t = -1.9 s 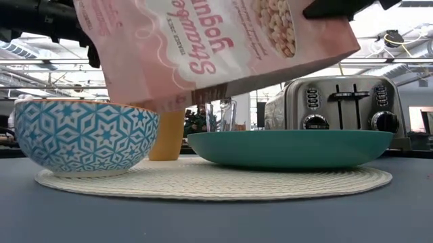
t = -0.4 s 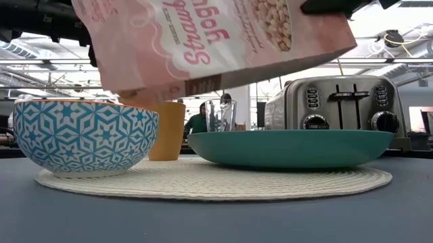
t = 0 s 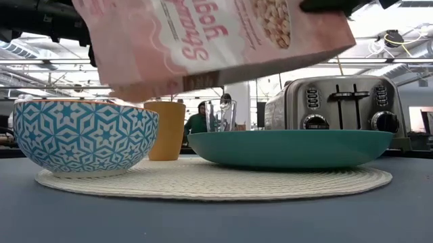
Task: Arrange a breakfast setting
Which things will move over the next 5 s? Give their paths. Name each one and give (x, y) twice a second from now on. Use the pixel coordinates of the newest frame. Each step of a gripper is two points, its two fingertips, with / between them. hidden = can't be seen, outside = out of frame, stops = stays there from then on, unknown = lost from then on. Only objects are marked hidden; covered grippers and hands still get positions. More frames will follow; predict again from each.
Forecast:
pink strawberry yogurt cereal box: (207, 34) (206, 32) (206, 31) (227, 16) (250, 4) hidden hidden (273, 3) (263, 2) (254, 2) (252, 2)
robot's left gripper: (142, 44)/(143, 23) (142, 44)/(144, 23) (142, 44)/(143, 23) (142, 43)/(143, 22) (142, 43)/(143, 22) (142, 43)/(143, 22) (142, 43)/(143, 22) (144, 38)/(142, 16) (142, 12)/outside (156, 8)/outside outside
robot's right gripper: outside/(278, 12) outside/(278, 12) outside/(277, 10) outside outside outside outside outside outside outside outside

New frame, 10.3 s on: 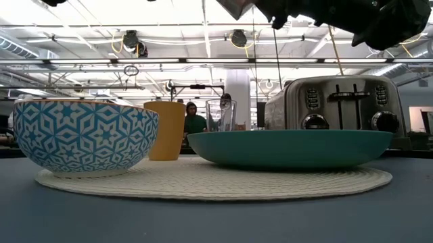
pink strawberry yogurt cereal box: (237, 4) (213, 4) (186, 11) (157, 21) (126, 39) (112, 64) (104, 80) (102, 91) stops
robot's left gripper: outside outside outside (125, 10)/(131, 6) (101, 47)/(110, 45) (93, 73)/(103, 70) (84, 88)/(96, 86) (82, 101)/(94, 101) stops

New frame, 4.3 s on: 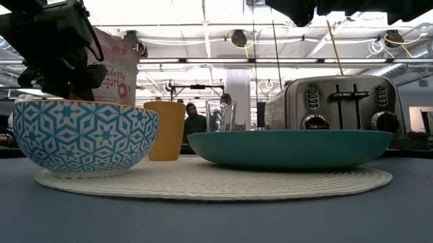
robot's left gripper: (82, 101)/(94, 101) (82, 102)/(94, 102) (77, 103)/(98, 103) (73, 104)/(102, 104) (71, 109)/(100, 109) (64, 119)/(94, 117) (55, 127)/(88, 124) (69, 130)/(99, 121) (138, 77)/(142, 48) (157, 21)/outside (152, 37)/(143, 17)
robot's right gripper: outside outside outside outside outside outside outside outside outside outside outside/(290, 3)

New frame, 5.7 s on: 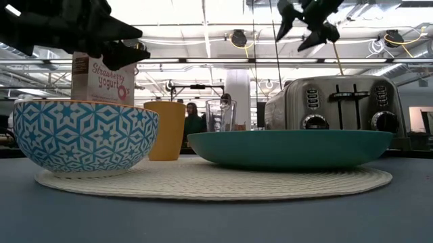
brown bagel half: hidden hidden hidden hidden hidden hidden hidden (289, 88) (283, 74) (272, 62) (260, 49)
robot's left gripper: (150, 55)/(142, 34) (150, 62)/(143, 43) stops
robot's right gripper: (279, 36)/(298, 45) (277, 69)/(294, 74) (282, 76)/(298, 80) (278, 79)/(292, 82) (282, 83)/(293, 85) (285, 84)/(291, 85) (287, 84)/(292, 84) (283, 73)/(287, 74) (279, 59)/(283, 60) (274, 47)/(278, 48) (256, 35)/(260, 38)

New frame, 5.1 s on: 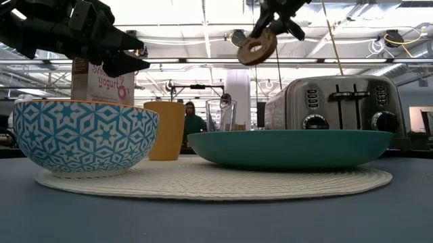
brown bagel half: (257, 47) (273, 42) (296, 57) (325, 96) (328, 114) (326, 125) (328, 130) (330, 133) hidden hidden hidden
robot's right gripper: (253, 31)/(256, 34) (260, 21)/(263, 27) (272, 41)/(275, 48) (292, 81)/(294, 88) (294, 94)/(296, 101) (292, 103)/(294, 109) (295, 114)/(297, 119) (295, 113)/(298, 122) (295, 111)/(300, 123) (305, 100)/(310, 117) (290, 82)/(295, 112)

